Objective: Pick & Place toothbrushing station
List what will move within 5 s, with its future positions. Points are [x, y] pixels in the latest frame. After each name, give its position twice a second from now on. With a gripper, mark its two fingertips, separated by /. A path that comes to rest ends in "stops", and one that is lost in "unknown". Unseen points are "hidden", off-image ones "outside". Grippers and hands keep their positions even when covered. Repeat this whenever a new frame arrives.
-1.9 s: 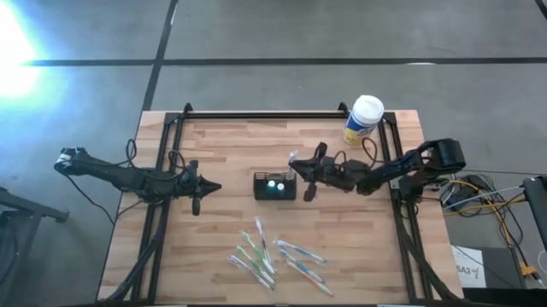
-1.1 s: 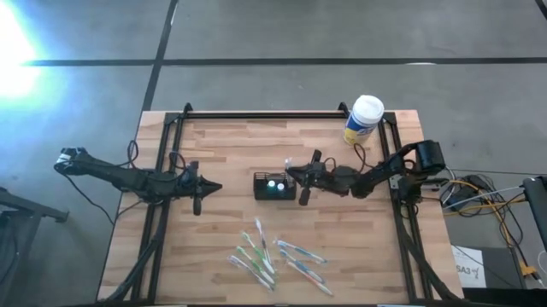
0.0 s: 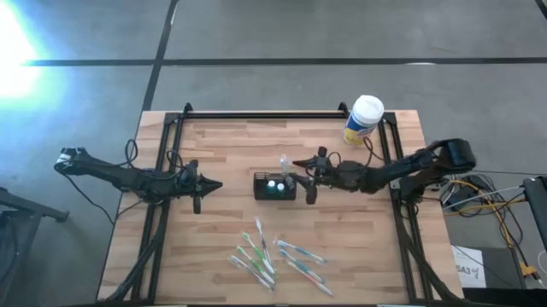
blue and white toothbrush: [302, 251] [302, 251] [302, 251] [302, 249] [303, 240] [302, 238] [297, 233] [293, 227] [290, 226] [290, 227] [290, 231]
robot's right gripper: [289, 175]/[292, 164] [305, 213]/[307, 201] [306, 243]/[308, 231] [305, 253]/[307, 241] [306, 240]/[308, 228] [306, 246]/[308, 234] [307, 244]/[308, 234] [299, 225]/[299, 225] [293, 230]/[293, 229] stops

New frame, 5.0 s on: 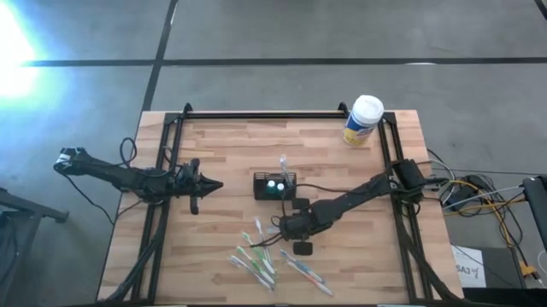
blue and white toothbrush: [290, 231] [275, 224] [271, 214] [268, 204] [268, 204] [257, 200] [254, 190] [254, 177] [254, 170] [256, 172] [258, 174]
robot's left gripper: [223, 185]/[223, 185] [224, 189]/[224, 190] [237, 190]/[237, 198] [258, 197]/[256, 211] [266, 199]/[264, 209] [259, 200]/[259, 201] [239, 176]/[239, 178] [251, 166]/[251, 167] [260, 167]/[261, 168] [266, 172]/[266, 173] [263, 167]/[266, 177]
robot's right gripper: [294, 231]/[294, 227] [275, 224]/[275, 223] [265, 215]/[265, 215] [265, 203]/[265, 203] [264, 202]/[264, 202] [266, 203]/[266, 200] [282, 208]/[282, 204] [295, 207]/[295, 207] stops

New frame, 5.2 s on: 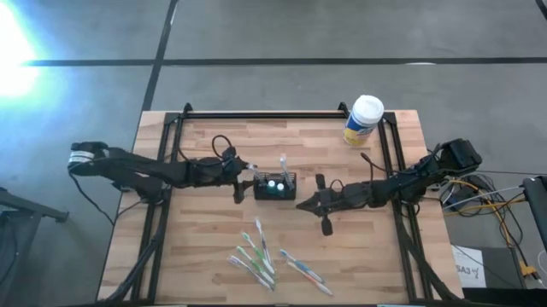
teal and white toothbrush: [303, 267] [303, 267] [303, 267] [303, 267] [303, 267] [303, 267] [303, 267] [306, 261] [311, 251] [305, 235] [282, 223]
robot's left gripper: [258, 166]/[261, 179] [225, 169]/[226, 184] [224, 188]/[224, 189] [224, 193]/[224, 194] [225, 193]/[224, 194] [225, 195]/[225, 195] [225, 194]/[225, 195] [225, 194]/[225, 195] [225, 194]/[225, 195] [225, 194]/[224, 194] [232, 197]/[229, 205]
robot's right gripper: [296, 207]/[296, 207] [296, 208]/[296, 208] [296, 210]/[296, 210] [299, 223]/[299, 223] [300, 247]/[300, 246] [295, 263]/[296, 256] [293, 260]/[295, 250] [296, 257]/[297, 249] [303, 244]/[304, 242] [295, 230]/[295, 230] [267, 221]/[267, 221]

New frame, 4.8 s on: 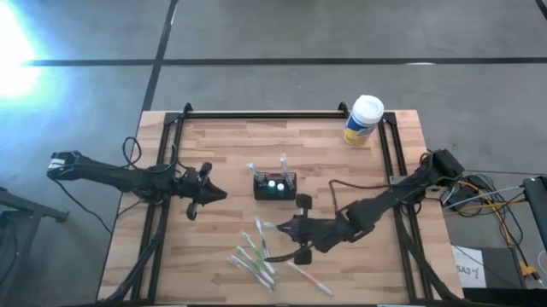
teal and white toothbrush: [287, 229] [274, 212] [267, 200] [266, 200] [262, 202] [254, 197] [251, 186] [256, 185] [260, 184] [262, 185] [263, 188]
robot's left gripper: [226, 193]/[225, 196] [241, 196]/[237, 209] [261, 196]/[257, 209] [265, 189]/[264, 202] [264, 201]/[264, 202] [255, 194]/[254, 196] [254, 180]/[254, 182] [263, 179]/[263, 180] [266, 180]/[266, 182] [264, 179]/[265, 192] [226, 184]/[224, 191]
robot's right gripper: [277, 227]/[277, 227] [261, 210]/[261, 210] [258, 198]/[258, 198] [258, 197]/[258, 197] [259, 199]/[259, 199] [278, 196]/[278, 191] [290, 212]/[290, 209] [297, 230]/[296, 228] stops

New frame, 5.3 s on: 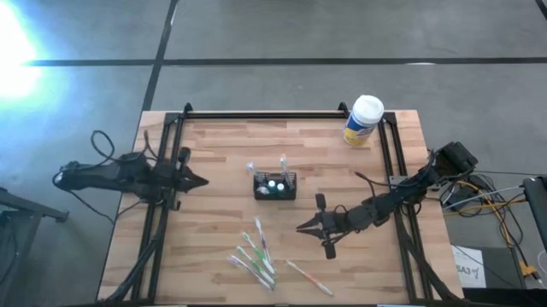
orange and white toothbrush: [309, 278] [309, 278] [309, 278] [309, 278] [309, 278] [311, 270] [309, 262] [294, 229] [294, 184] [291, 182] [288, 184]
robot's right gripper: [296, 230]/[296, 229] [301, 242]/[301, 241] [307, 262]/[308, 258] [303, 279]/[306, 265] [305, 270]/[307, 257] [311, 261]/[311, 255] [307, 255]/[307, 254] [279, 228]/[279, 228] [288, 179]/[288, 179] stops

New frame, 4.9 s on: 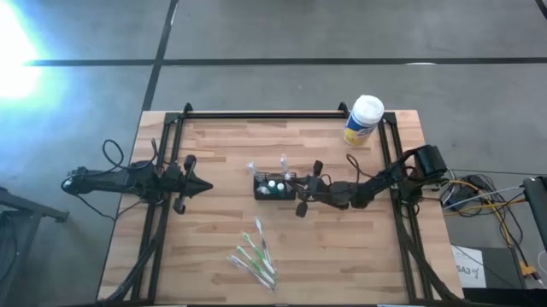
robot's right gripper: [285, 179]/[285, 179] [285, 180]/[286, 178] [287, 177]/[292, 168] [296, 172]/[302, 161] [287, 203]/[290, 191] [262, 236]/[266, 224] [260, 235]/[265, 225] [258, 235]/[264, 226] [262, 237]/[268, 228] [264, 236]/[265, 234] [254, 235]/[254, 234]

